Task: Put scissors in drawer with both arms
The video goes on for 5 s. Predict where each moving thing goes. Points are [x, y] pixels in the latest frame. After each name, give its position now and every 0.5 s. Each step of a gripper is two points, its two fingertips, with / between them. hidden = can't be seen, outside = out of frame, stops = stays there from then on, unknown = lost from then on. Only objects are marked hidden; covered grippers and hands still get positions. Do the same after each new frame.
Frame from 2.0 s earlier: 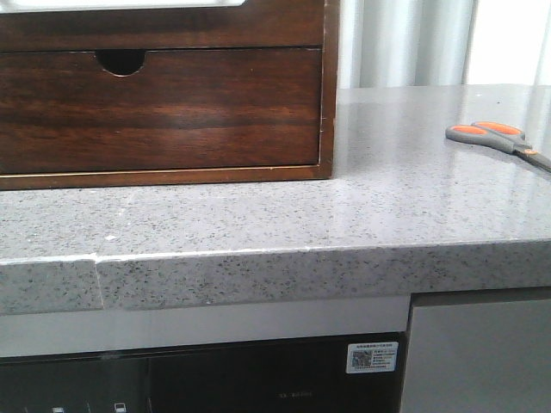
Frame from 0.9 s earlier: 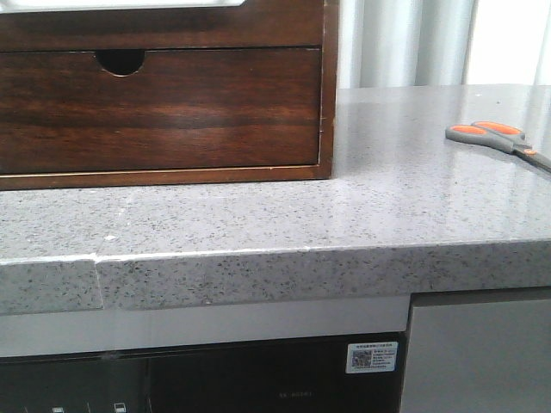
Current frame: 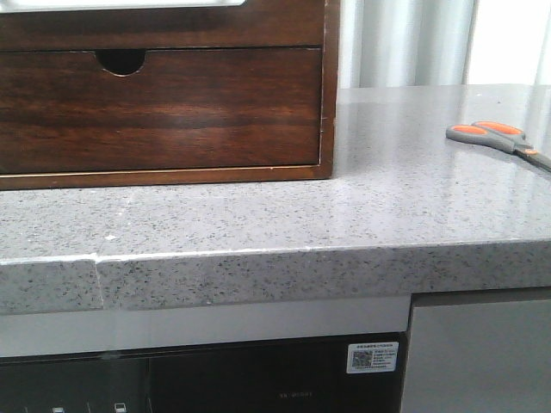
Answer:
left gripper: outside outside outside outside outside outside [43, 10]/[36, 0] [81, 14]/[76, 0] [71, 7]/[70, 0] [50, 0]/[50, 0] outside

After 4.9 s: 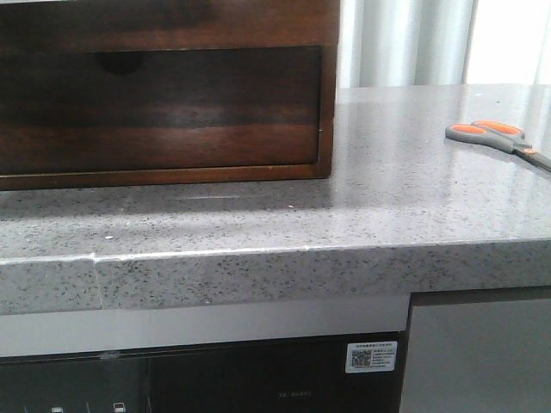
right gripper: outside outside outside outside outside [529, 94]/[549, 86] [506, 135]/[549, 126] [497, 156]/[549, 148] outside outside outside

